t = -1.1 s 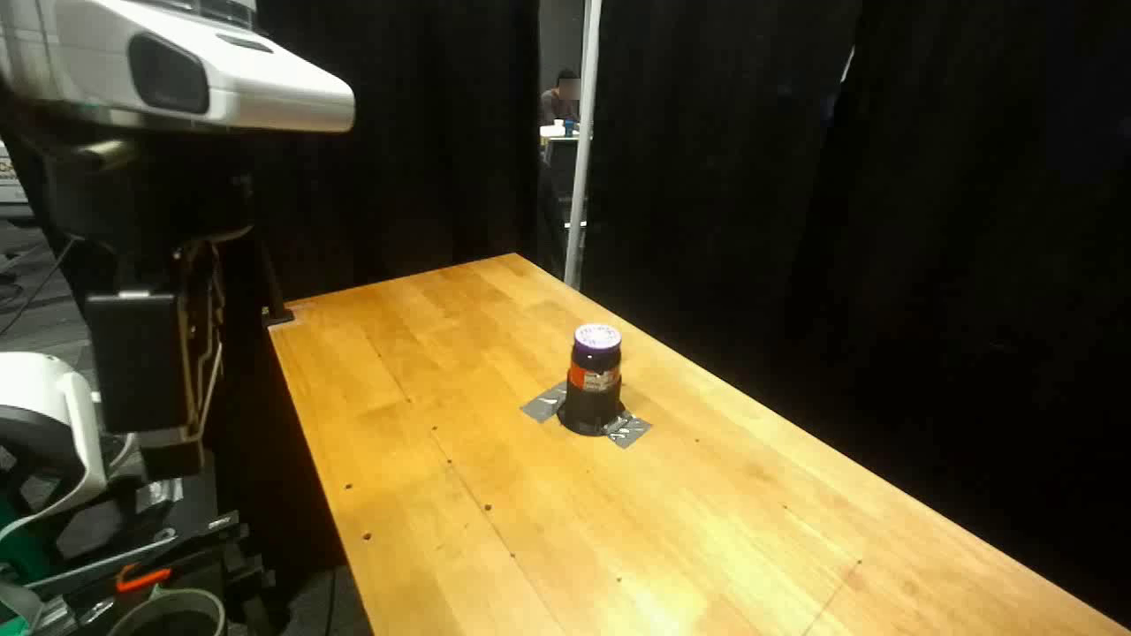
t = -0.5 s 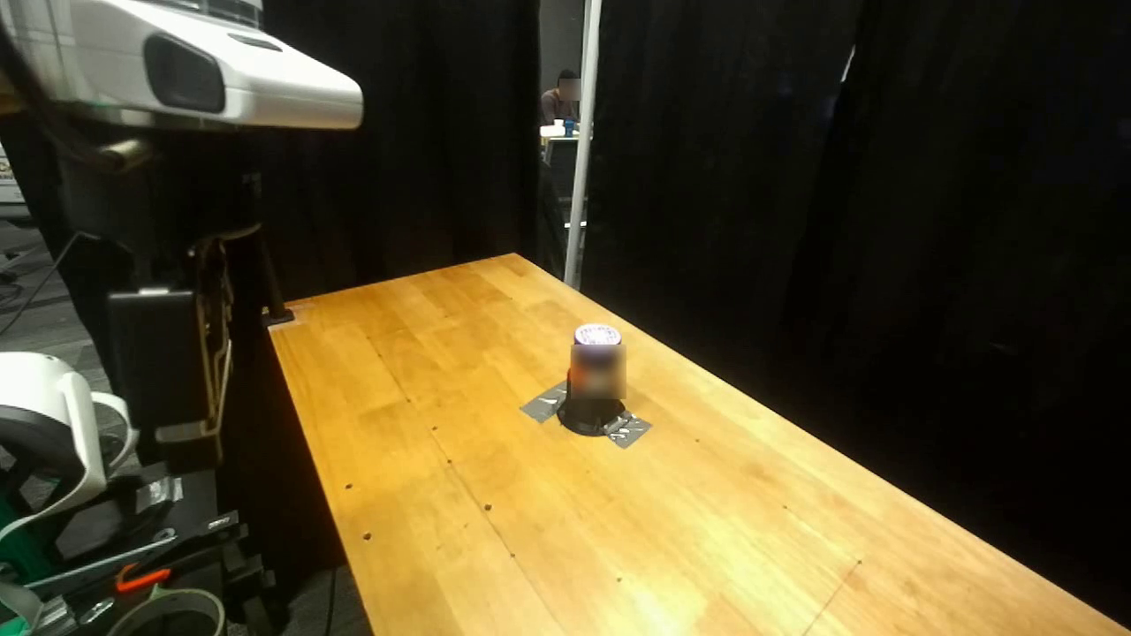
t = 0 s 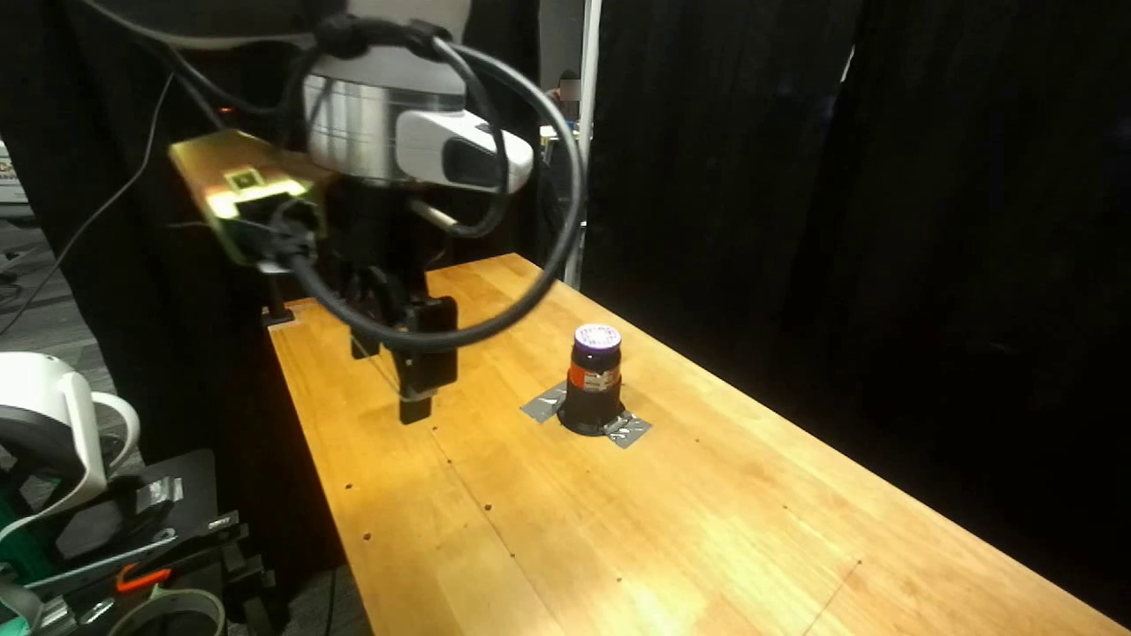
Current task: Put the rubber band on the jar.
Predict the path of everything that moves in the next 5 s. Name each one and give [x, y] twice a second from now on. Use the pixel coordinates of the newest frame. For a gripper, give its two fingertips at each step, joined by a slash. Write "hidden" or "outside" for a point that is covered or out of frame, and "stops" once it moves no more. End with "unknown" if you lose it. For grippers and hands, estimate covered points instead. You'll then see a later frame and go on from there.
thin rubber band: [391, 367] [496, 343] [590, 323] [610, 330] [602, 336] [585, 349] [567, 362] [589, 359] stops
gripper: [414, 418]/[367, 360] [541, 366]/[488, 323] [617, 356]/[565, 323] [634, 354]/[585, 324] [626, 361]/[580, 330] [610, 379]/[562, 350] [590, 395]/[539, 369] [611, 384]/[563, 363] [593, 383]/[575, 375] [573, 384]/[565, 382] [528, 368]/[521, 367]

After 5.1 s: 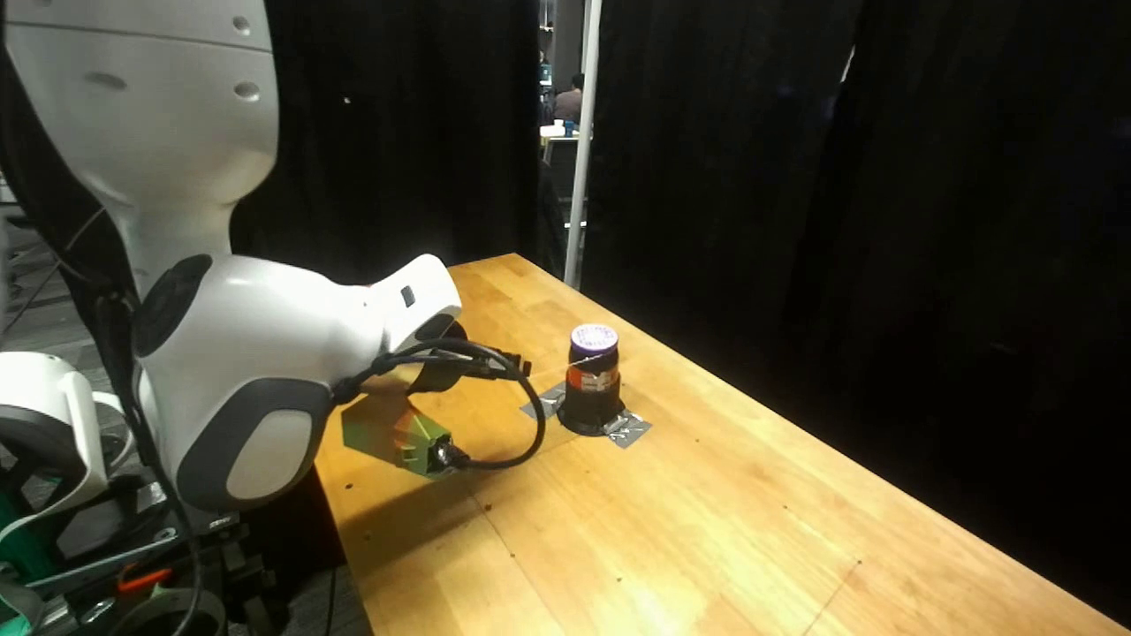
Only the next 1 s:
gripper: [524, 368]/[516, 366] [558, 305]/[551, 305] [559, 341]/[529, 338]

